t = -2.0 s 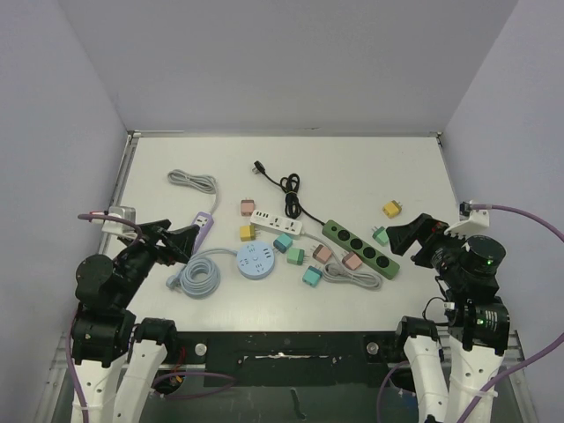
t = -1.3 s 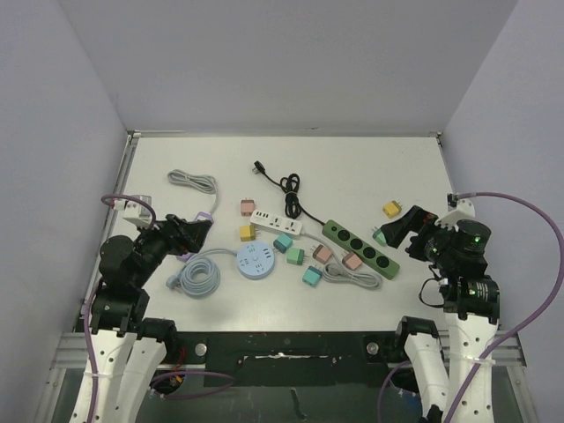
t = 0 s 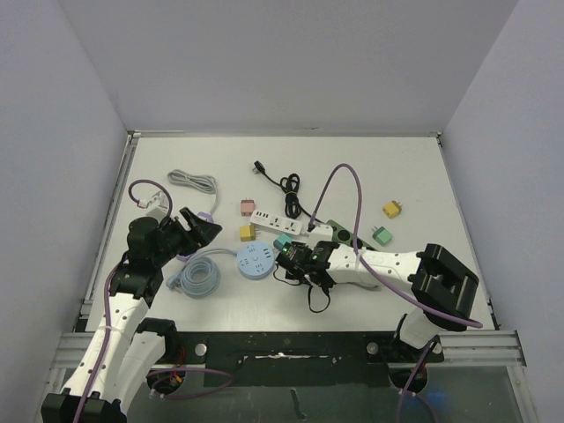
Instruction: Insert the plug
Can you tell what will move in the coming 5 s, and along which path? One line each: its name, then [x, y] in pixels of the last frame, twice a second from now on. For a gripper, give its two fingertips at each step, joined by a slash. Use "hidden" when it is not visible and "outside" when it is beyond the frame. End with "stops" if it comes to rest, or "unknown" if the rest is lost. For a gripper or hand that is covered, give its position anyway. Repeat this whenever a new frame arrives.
teal plug adapter: hidden [312, 276] hidden hidden [282, 246] [294, 270] hidden hidden [281, 261] [269, 271] [267, 273]
robot's left gripper: [206, 234]/[220, 227] [207, 235]/[221, 228] [219, 233]/[231, 228] [244, 242]/[253, 234] [263, 246]/[270, 238] [260, 245]/[270, 239] [252, 246]/[263, 240] [250, 246]/[262, 241] [250, 240]/[260, 239] [263, 250]/[268, 258] [265, 265]/[266, 274]
robot's right gripper: [297, 273]/[319, 278] [305, 272]/[319, 276] [300, 268]/[312, 270] [289, 245]/[301, 241] [277, 251]/[286, 242] [270, 249]/[279, 238] [279, 279]/[294, 268] [294, 280]/[300, 273] [285, 270]/[289, 265] [271, 274]/[272, 268] [269, 278]/[269, 272]

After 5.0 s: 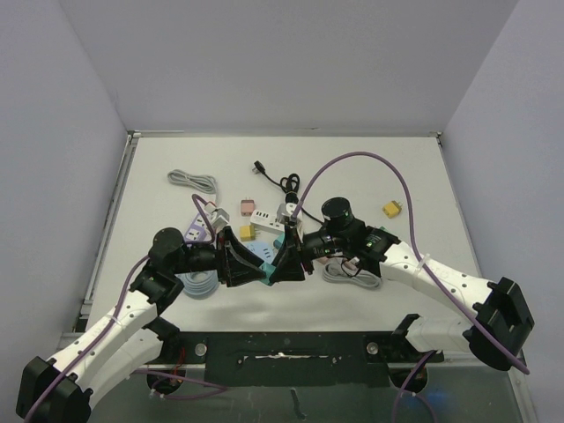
teal plug adapter: [267, 273] [266, 268] [266, 256] [254, 240] [251, 245] stops
robot's left gripper: [265, 264]/[266, 273] [267, 265]/[267, 274] [266, 256]/[267, 261] [254, 239]/[255, 244] [251, 243]/[252, 247] stops
robot's right gripper: [270, 278]/[269, 272] [268, 276]/[267, 270] [276, 272]/[275, 254] [289, 269]/[295, 252] [289, 267]/[296, 252] [289, 268]/[296, 253] stops

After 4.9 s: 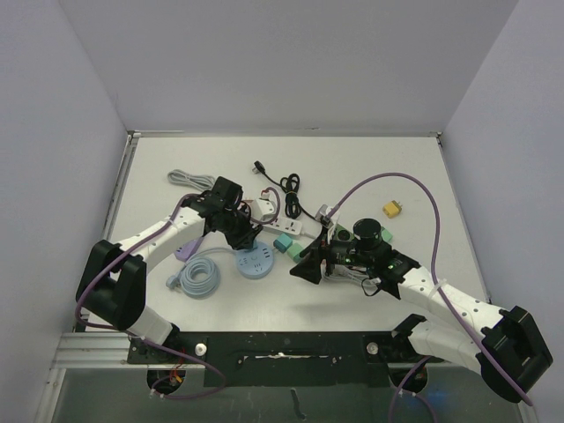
robot's left gripper: [251, 242]/[253, 246] [249, 246]/[251, 250] [249, 244]/[251, 247] [255, 240]/[256, 244] [244, 228]/[252, 245] [214, 200]/[235, 208] [203, 228]/[221, 219] [212, 240]/[227, 230] [219, 243]/[233, 235] [250, 246]/[261, 240] [268, 250]/[275, 244]
robot's right gripper: [290, 271]/[298, 257] [290, 270]/[298, 256] [290, 269]/[298, 255] [291, 266]/[299, 253] [292, 266]/[300, 253] [293, 249]/[307, 241] [288, 255]/[305, 247] [291, 260]/[303, 254] [290, 259]/[300, 254] [280, 249]/[288, 241] [267, 264]/[272, 252]

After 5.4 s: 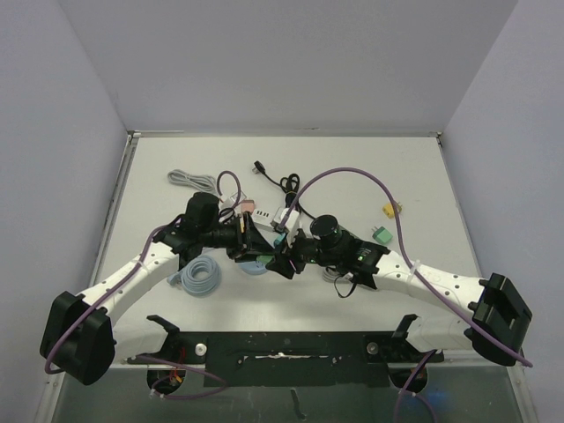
green plug adapter: [265, 261] [263, 256] [259, 250] [255, 249] [255, 252] [257, 254] stops
robot's left gripper: [269, 256]/[275, 252] [269, 257]/[272, 255] [260, 246]/[264, 246] [254, 244]/[258, 248] [253, 249]/[256, 254] [258, 253]/[261, 258] stops
robot's right gripper: [266, 265]/[272, 254] [265, 267]/[272, 254] [270, 267]/[283, 248] [285, 265]/[297, 248] [288, 266]/[301, 250] [289, 265]/[303, 250] [291, 263]/[305, 248] stops

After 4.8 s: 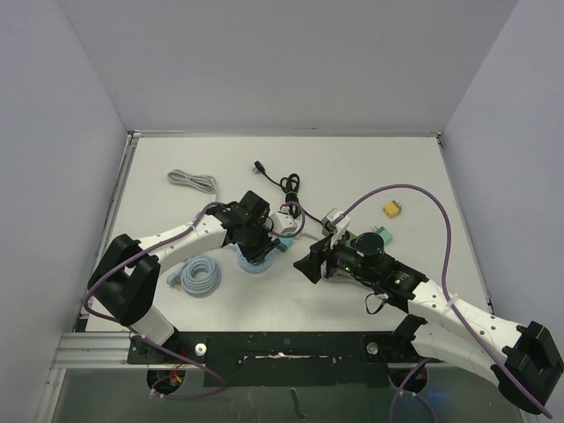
green plug adapter: [259, 255] [262, 251] hidden [260, 243] [260, 243] [260, 243] [260, 243] [260, 243] [260, 243] hidden hidden
round blue power socket: [255, 256] [256, 252] [255, 245] stops
robot's left gripper: [258, 258]/[261, 263] [261, 251]/[264, 255] [253, 234]/[265, 251] [222, 209]/[246, 219] [221, 218]/[243, 221] [233, 226]/[251, 226] [235, 226]/[252, 226] [246, 231]/[259, 227] [264, 245]/[273, 239] [276, 251]/[279, 249] [275, 239]/[278, 238]
robot's right gripper: [294, 263]/[307, 249] [296, 263]/[309, 249] [298, 261]/[312, 247] [308, 253]/[325, 245] [318, 256]/[336, 251] [313, 257]/[326, 252] [316, 260]/[326, 256] [287, 248]/[295, 240] [269, 254]/[275, 243] [270, 257]/[276, 246] [275, 251]/[290, 237]

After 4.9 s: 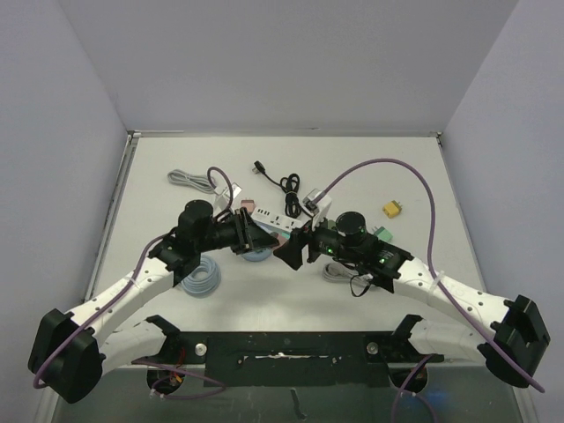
pink plug adapter: [277, 241] [281, 228] [280, 222] [280, 218] [293, 218] [336, 222] [347, 227] [349, 229] [346, 232] stops
robot's left gripper: [275, 243]/[278, 242] [275, 224]/[277, 226] [275, 222]/[275, 225] [273, 221]/[273, 224] [250, 214]/[261, 218] [239, 226]/[252, 230] [241, 234]/[254, 238] stops
robot's right gripper: [274, 252]/[289, 237] [284, 236]/[293, 228] [277, 228]/[281, 222] [275, 228]/[276, 224] [300, 210]/[305, 207] [338, 229]/[343, 226] [345, 231]/[350, 227] [345, 231]/[349, 227] [342, 234]/[346, 230] stops

